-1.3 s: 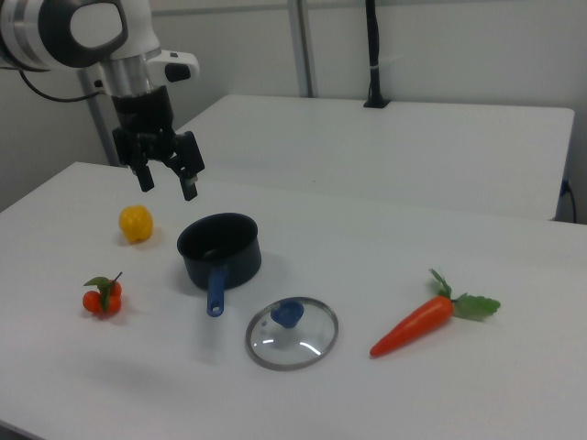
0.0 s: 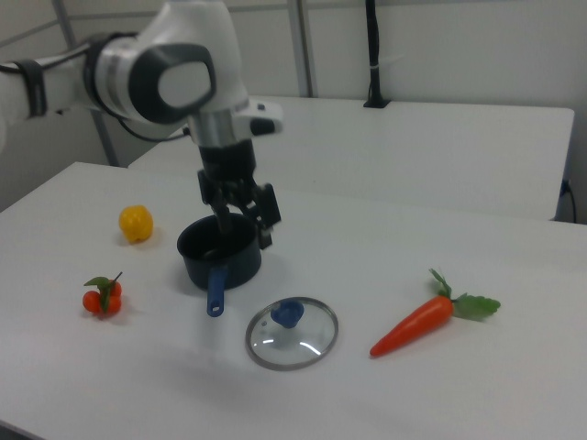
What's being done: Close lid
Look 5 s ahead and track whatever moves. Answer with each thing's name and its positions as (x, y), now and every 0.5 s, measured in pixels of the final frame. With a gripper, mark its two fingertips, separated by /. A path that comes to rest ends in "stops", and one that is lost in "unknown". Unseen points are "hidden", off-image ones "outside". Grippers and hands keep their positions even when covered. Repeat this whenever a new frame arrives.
glass lid with blue knob: (292, 332) (292, 332) (292, 332) (292, 332) (290, 331) (289, 327) (285, 278) (264, 247) (233, 227) (216, 216) (217, 220)
gripper: (266, 246)/(230, 231) (296, 295)/(262, 278) (310, 316)/(277, 298) (311, 325)/(278, 308) (306, 324)/(277, 308) (296, 321)/(276, 309) (298, 283)/(278, 271) (261, 218)/(239, 210) (227, 202)/(205, 197) (225, 208)/(203, 204) (226, 210)/(205, 207)

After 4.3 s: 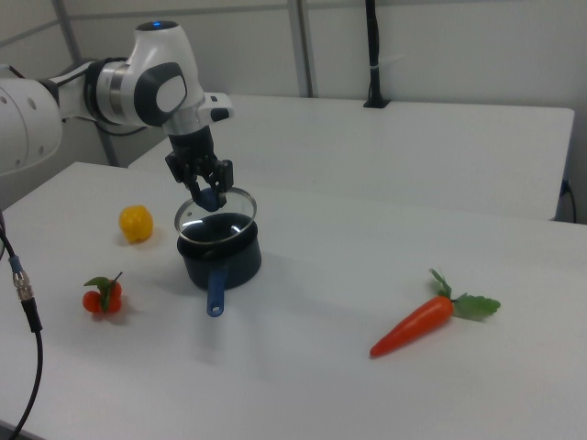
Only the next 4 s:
glass lid with blue knob: (216, 214) (216, 219) (217, 223) (217, 228) (217, 232) stops
gripper: (223, 204)/(200, 200) (227, 210)/(205, 206) (224, 212)/(202, 209) (224, 216)/(202, 213) (223, 222)/(202, 219) (226, 220)/(194, 215) (229, 211)/(195, 207) (238, 184)/(201, 177) (218, 190)/(181, 181)

